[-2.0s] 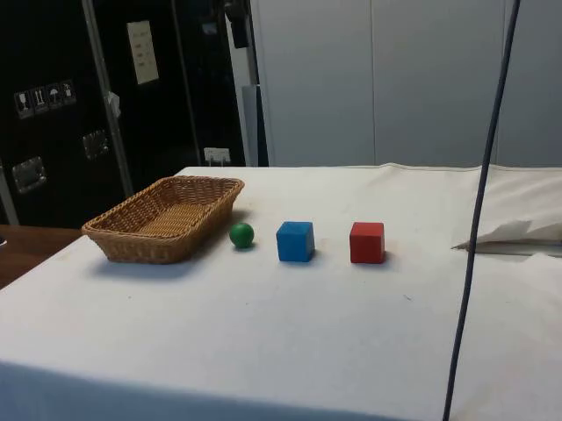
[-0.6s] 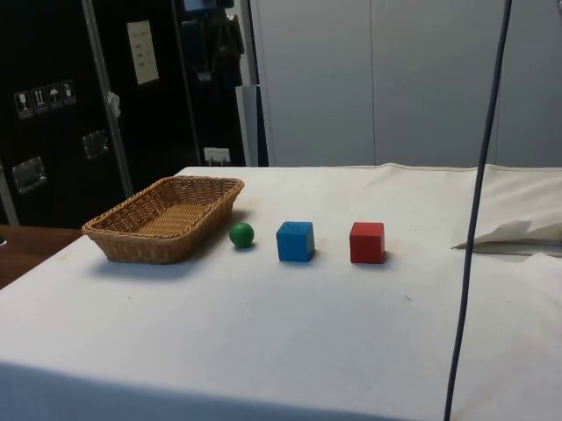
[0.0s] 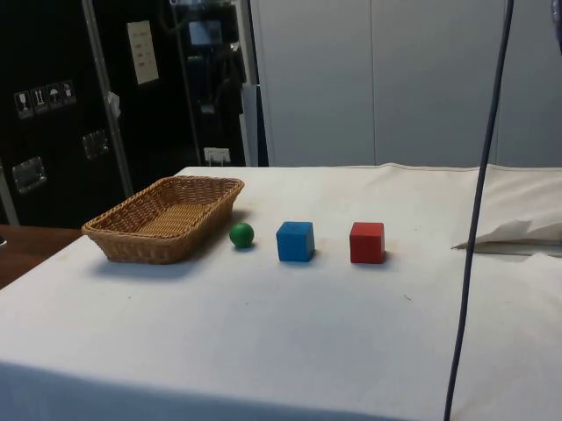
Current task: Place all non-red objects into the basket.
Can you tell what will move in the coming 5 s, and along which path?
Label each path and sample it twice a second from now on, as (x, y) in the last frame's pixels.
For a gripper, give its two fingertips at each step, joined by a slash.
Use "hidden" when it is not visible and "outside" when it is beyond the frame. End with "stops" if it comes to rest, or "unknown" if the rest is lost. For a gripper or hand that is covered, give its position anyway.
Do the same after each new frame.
black robot gripper: (210, 124)/(236, 113) (216, 139)/(241, 126) (220, 147)/(246, 132) (224, 162)/(248, 146) (226, 181)/(249, 161) (227, 193)/(250, 172) (228, 212)/(251, 190) (226, 226)/(251, 203) (226, 234)/(252, 212) (223, 244)/(251, 222) (231, 243)/(246, 231)

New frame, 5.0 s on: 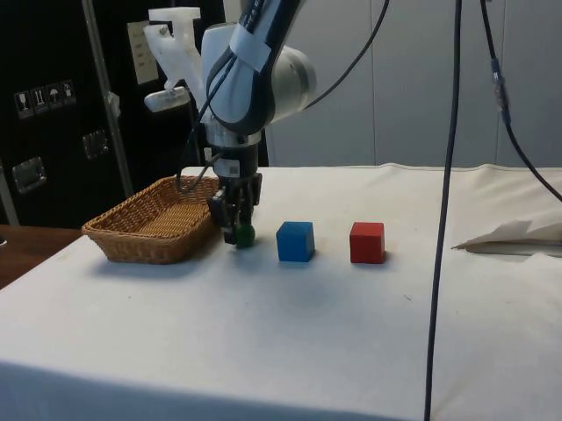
green ball: (243, 235) (241, 218) (235, 189) (212, 177) (187, 192) (179, 211) (176, 223) (182, 224) stops
black robot gripper: (231, 243)/(246, 231) (228, 225)/(244, 213) (223, 196)/(239, 185) (200, 184)/(216, 174) (175, 199)/(191, 188) (167, 218)/(184, 206) (158, 229)/(184, 214) (152, 218)/(185, 200) (153, 196)/(186, 182) (169, 182)/(201, 170) (191, 181)/(221, 168)

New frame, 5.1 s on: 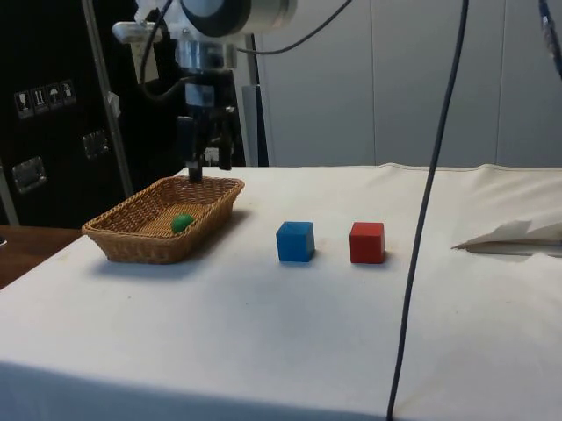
blue cube: (295, 241) (295, 241) (295, 241) (295, 241) (295, 241) (295, 241) (295, 241) (296, 241) (297, 235) (293, 216) (280, 187)
black robot gripper: (196, 182)/(226, 169) (225, 181)/(250, 167) (246, 189)/(268, 174) (262, 200)/(280, 184) (277, 211)/(293, 193) (285, 222)/(299, 204) (286, 233)/(302, 215) (288, 243)/(303, 225) (291, 244)/(302, 225) (287, 224)/(298, 206) (274, 194)/(285, 177)

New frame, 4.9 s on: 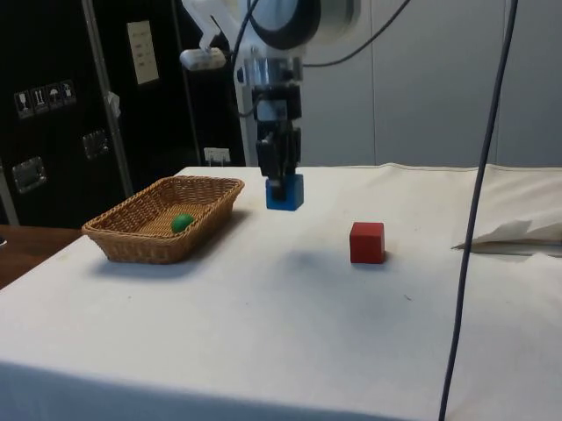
blue cube: (284, 192) (262, 167) (240, 147) (217, 139) (196, 142) (182, 149) (174, 161) (175, 181) (177, 199) (178, 207) (178, 207)
black robot gripper: (278, 199)/(290, 182) (256, 173)/(268, 159) (234, 153)/(247, 141) (210, 145)/(224, 132) (188, 149)/(203, 136) (173, 156)/(189, 142) (164, 168)/(181, 154) (166, 189)/(182, 173) (168, 207)/(184, 190) (168, 214)/(188, 196) (167, 205)/(193, 187)

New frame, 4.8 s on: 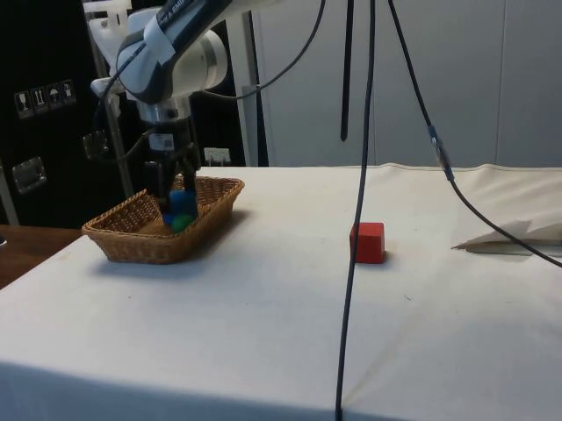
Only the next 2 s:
black robot gripper: (165, 212)/(191, 193) (170, 194)/(196, 178) (183, 174)/(209, 163) (198, 153)/(224, 148) (220, 128)/(244, 124)

